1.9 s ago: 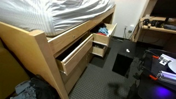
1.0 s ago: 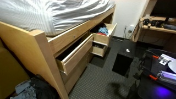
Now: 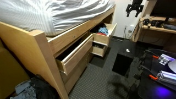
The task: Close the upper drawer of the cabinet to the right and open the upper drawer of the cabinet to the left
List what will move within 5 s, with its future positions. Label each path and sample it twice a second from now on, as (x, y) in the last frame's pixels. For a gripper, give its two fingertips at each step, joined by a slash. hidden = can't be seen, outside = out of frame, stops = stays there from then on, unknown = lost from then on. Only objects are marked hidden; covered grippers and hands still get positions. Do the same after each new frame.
wooden drawer with colorful clothes: (103, 33) (103, 33) (103, 33) (103, 33) (103, 33) (103, 33) (103, 33) (102, 33) (99, 33) (97, 32) (96, 32)
gripper: (135, 17)/(128, 17) (127, 29)/(119, 30) (125, 31)/(117, 32) (126, 34)/(119, 35) (130, 35)/(124, 35) (128, 35)/(122, 34) (124, 36)/(118, 35) (123, 37)/(117, 36) (113, 40)/(107, 41) (111, 39)/(105, 40) (107, 39)/(101, 39)

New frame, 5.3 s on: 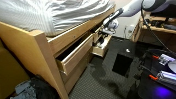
gripper: (104, 39)/(99, 37) (105, 38)/(100, 36) (108, 38)/(103, 35) (103, 35)/(99, 33) (101, 34)/(97, 31) (105, 35)/(101, 32) (105, 35)/(100, 33) (99, 35)/(94, 33) (99, 35)/(94, 32) (103, 35)/(98, 33) (103, 35)/(98, 33)

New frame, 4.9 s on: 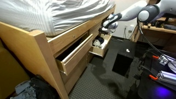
gripper: (104, 35)/(99, 33) (100, 32)/(96, 31) (100, 33)/(95, 32) (100, 34)/(96, 33) (98, 34)/(94, 32) (96, 35)/(93, 33) (96, 34)/(93, 32) (96, 34)/(92, 32) (96, 36)/(92, 34) (95, 37)/(90, 35) (93, 38)/(89, 36)

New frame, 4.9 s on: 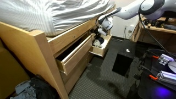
gripper: (94, 37)/(90, 35) (94, 40)/(90, 36) (93, 38)/(90, 34) (93, 37)/(90, 34) (94, 39)/(90, 35) (94, 38)/(90, 35) (95, 37)/(90, 35) (95, 37)/(90, 35) (95, 37)/(90, 35) (94, 37)/(91, 35) (96, 35)/(96, 35)

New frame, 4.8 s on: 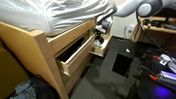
gripper: (95, 36)/(94, 35) (97, 36)/(97, 36) (98, 32)/(95, 31) (99, 32)/(94, 30) (100, 26)/(94, 24) (100, 28)/(94, 26) (99, 35)/(93, 34) (99, 36)/(93, 36) (99, 38)/(93, 38) (99, 38)/(93, 38) (100, 40)/(94, 39)

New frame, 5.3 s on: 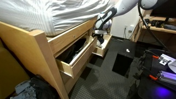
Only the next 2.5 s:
wooden drawer with dark clothes: (77, 55) (77, 55) (77, 55) (78, 56) (80, 56) (82, 57)
gripper: (100, 40)/(94, 39) (100, 39)/(93, 39) (100, 38)/(93, 38) (101, 39)/(95, 39) (106, 38)/(100, 38) (108, 38)/(101, 39)

